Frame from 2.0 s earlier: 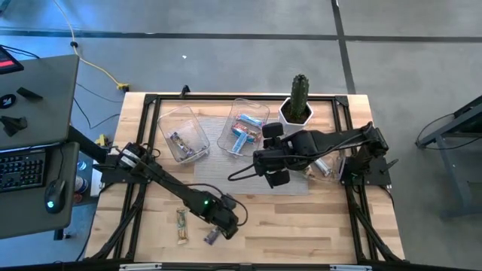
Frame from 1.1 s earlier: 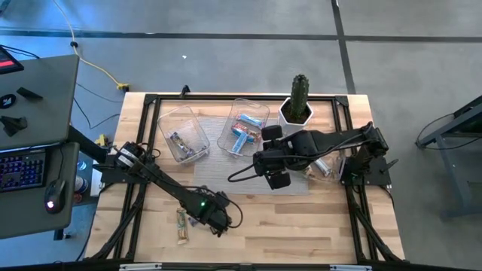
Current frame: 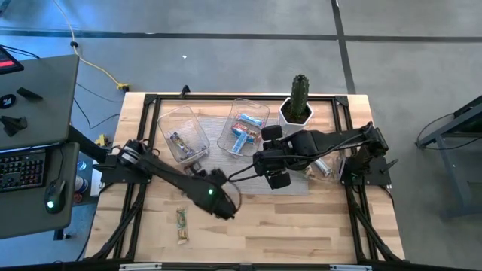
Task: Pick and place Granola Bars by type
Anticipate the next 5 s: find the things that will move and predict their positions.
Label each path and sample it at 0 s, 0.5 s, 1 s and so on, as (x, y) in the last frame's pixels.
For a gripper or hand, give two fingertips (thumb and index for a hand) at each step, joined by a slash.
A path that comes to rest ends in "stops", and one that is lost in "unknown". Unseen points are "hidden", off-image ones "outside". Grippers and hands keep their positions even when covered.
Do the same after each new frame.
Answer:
purple granola bar: (193, 179) (183, 149) (180, 137) (182, 137) stops
green and gold granola bar: (182, 226) (182, 226) (182, 226) (182, 226) (182, 226) (182, 226) (182, 226) (182, 226) (183, 225) (188, 223) (191, 220)
robot's left gripper: (203, 175)/(206, 179) (195, 125)/(199, 128) (191, 123)/(194, 126) (189, 124)/(194, 128) (179, 130)/(187, 136) (183, 162)/(191, 169) (180, 207)/(188, 212) (172, 221)/(182, 223) (180, 219)/(189, 221) (187, 215)/(195, 217) (188, 210)/(196, 213)
robot's right gripper: (266, 159)/(265, 152) (279, 162)/(278, 155) (283, 177)/(282, 172) (281, 182)/(281, 176) (280, 183)/(279, 178) (277, 183)/(277, 177) (272, 183)/(272, 178) (271, 184)/(271, 178) (268, 184)/(268, 179) stops

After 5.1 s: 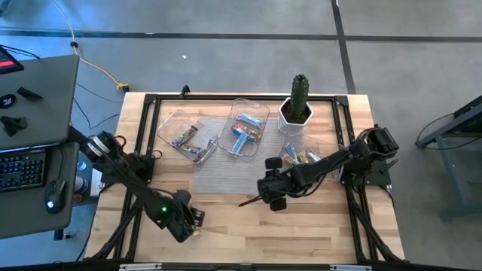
green and gold granola bar: (191, 220) (211, 208) (241, 187) (270, 163) (292, 154) (296, 153) (299, 152) stops
robot's left gripper: (189, 210)/(196, 212) (209, 206)/(211, 207) (248, 186)/(249, 188) (266, 151)/(268, 154) (303, 148)/(304, 151) (299, 143)/(301, 147) (300, 144)/(302, 150) (255, 131)/(257, 141) (207, 141)/(209, 151) (195, 141)/(197, 149) (198, 150)/(199, 158)
robot's right gripper: (265, 185)/(265, 180) (266, 186)/(265, 180) (276, 189)/(275, 182) (298, 162)/(301, 156) (302, 183)/(303, 176) (304, 186)/(305, 179) (304, 184)/(304, 177) (315, 166)/(316, 159) (318, 173)/(317, 166) (322, 169)/(321, 163) (316, 181)/(314, 175)

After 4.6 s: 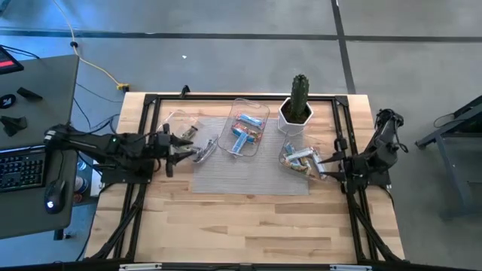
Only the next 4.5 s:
gloved human hand: outside outside outside outside outside outside outside (25, 206)/(35, 192) (43, 196)/(53, 184) (43, 196)/(53, 184)
robot's left gripper: (194, 143)/(195, 152) (198, 151)/(199, 159) (198, 156)/(199, 164) (198, 157)/(198, 165) (196, 162)/(196, 170) (191, 157)/(191, 166) stops
robot's right gripper: (320, 171)/(319, 164) (315, 182)/(314, 176) (313, 177)/(312, 171) stops

